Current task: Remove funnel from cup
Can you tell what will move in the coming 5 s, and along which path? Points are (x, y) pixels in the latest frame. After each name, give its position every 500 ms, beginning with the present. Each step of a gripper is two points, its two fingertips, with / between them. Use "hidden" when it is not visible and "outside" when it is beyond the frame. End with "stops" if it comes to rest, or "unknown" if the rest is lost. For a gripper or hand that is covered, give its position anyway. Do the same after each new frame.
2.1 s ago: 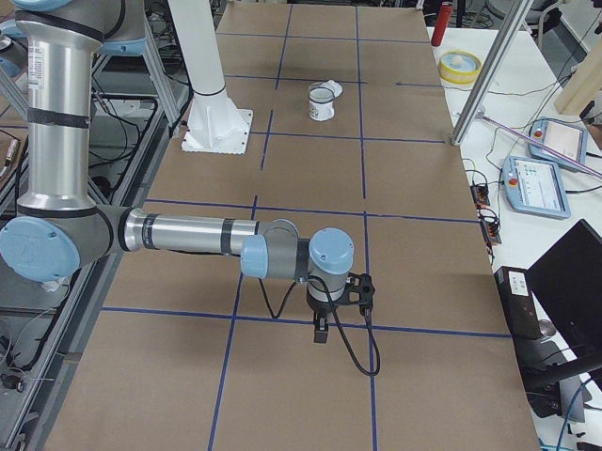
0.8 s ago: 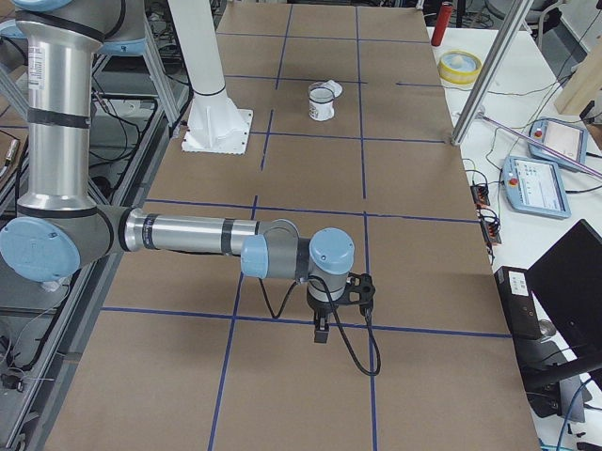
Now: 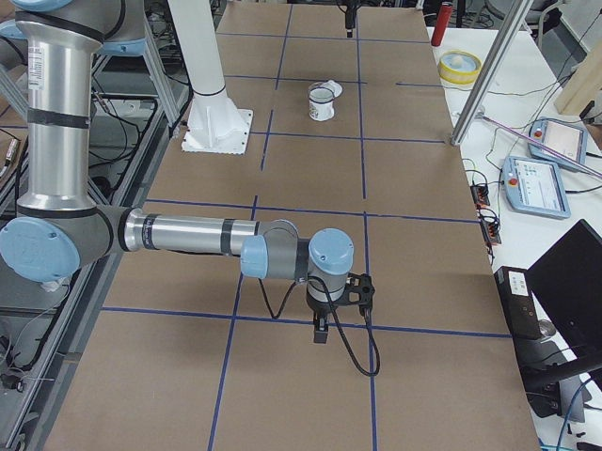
clear glass funnel: (321, 94) (321, 94) (321, 94) (321, 94) (321, 94) (321, 94) (321, 93) (322, 93) (327, 86) (337, 76) (349, 66)
robot's left gripper: (350, 33)/(347, 41) (341, 53)/(337, 63) (325, 73)/(322, 84) (319, 81)/(317, 92) (319, 88)/(318, 92) (320, 90)/(319, 93) (319, 90)/(319, 91) (322, 88)/(322, 89) (328, 81)/(328, 82) (332, 70)/(332, 70) (340, 55)/(340, 56)

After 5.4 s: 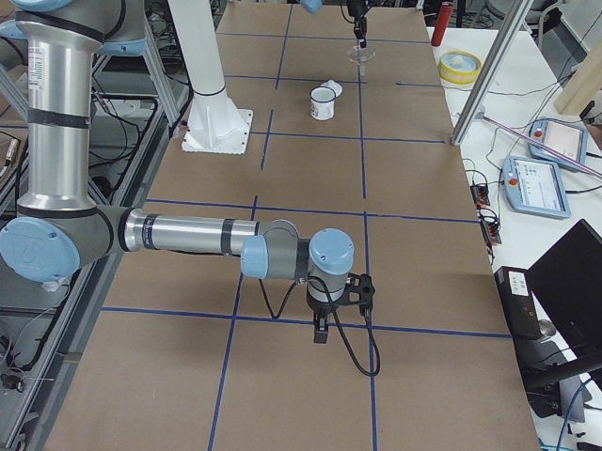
clear glass funnel: (360, 57) (374, 60) (389, 63) (393, 69) (386, 80) (381, 88) stops
robot's left gripper: (362, 51)/(362, 51) (383, 49)/(382, 49) (394, 50)/(394, 51) (386, 68)/(386, 69) (379, 77)/(379, 78) (375, 81)/(375, 82) (374, 79)/(374, 85) (371, 74)/(369, 83) (355, 61)/(351, 69) (346, 59)/(341, 67) (346, 63)/(343, 73)

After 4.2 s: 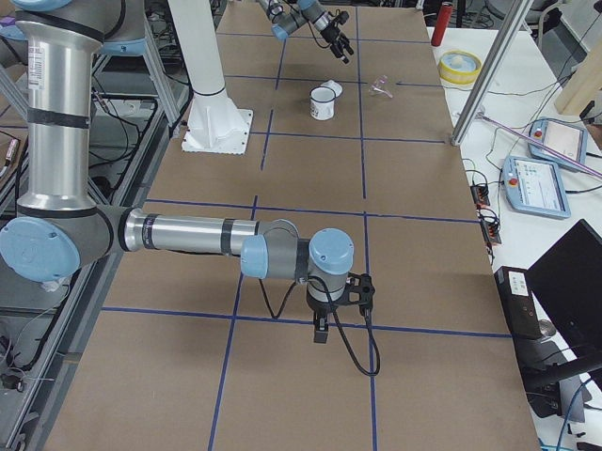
robot's left gripper: (350, 58)/(345, 66) (345, 60)/(341, 68) (345, 65)/(343, 76) (341, 74)/(340, 85) (333, 80)/(331, 91) stops

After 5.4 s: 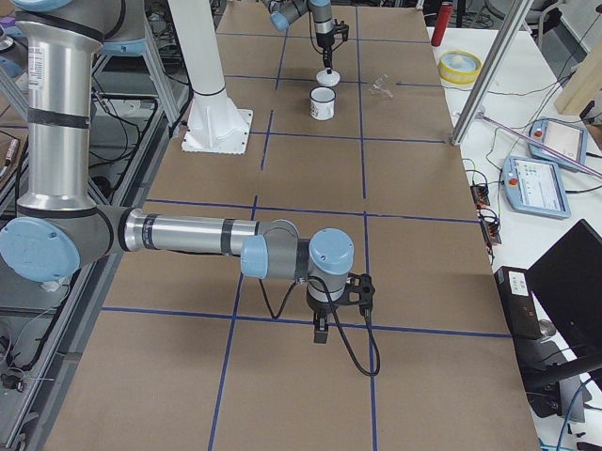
white lid with knob: (327, 77) (324, 76) (321, 76) (319, 80) (319, 87) (321, 90) stops
robot's left gripper: (328, 73)/(327, 77) (322, 57)/(322, 61) (321, 63)/(321, 67) (320, 77)/(319, 81) (321, 82)/(320, 87) (322, 85)/(321, 89) (323, 86)/(322, 90) (323, 86)/(322, 91) (324, 83)/(323, 93) (327, 76)/(326, 86) (346, 54)/(343, 64)

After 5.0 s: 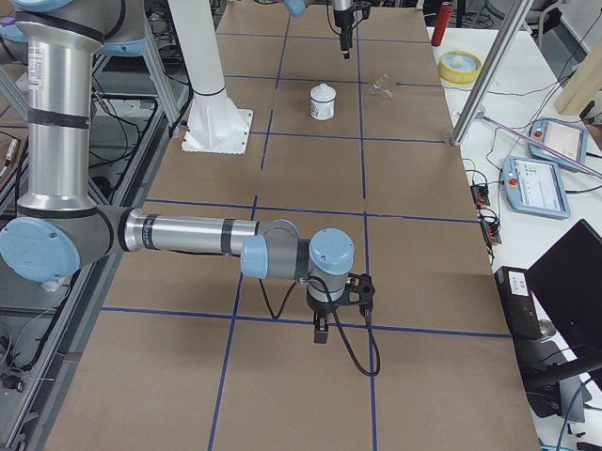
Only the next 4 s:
robot's left gripper: (347, 52)/(344, 62) (365, 20)/(360, 29) outside/(356, 4) outside/(338, 1) outside/(332, 0) stops

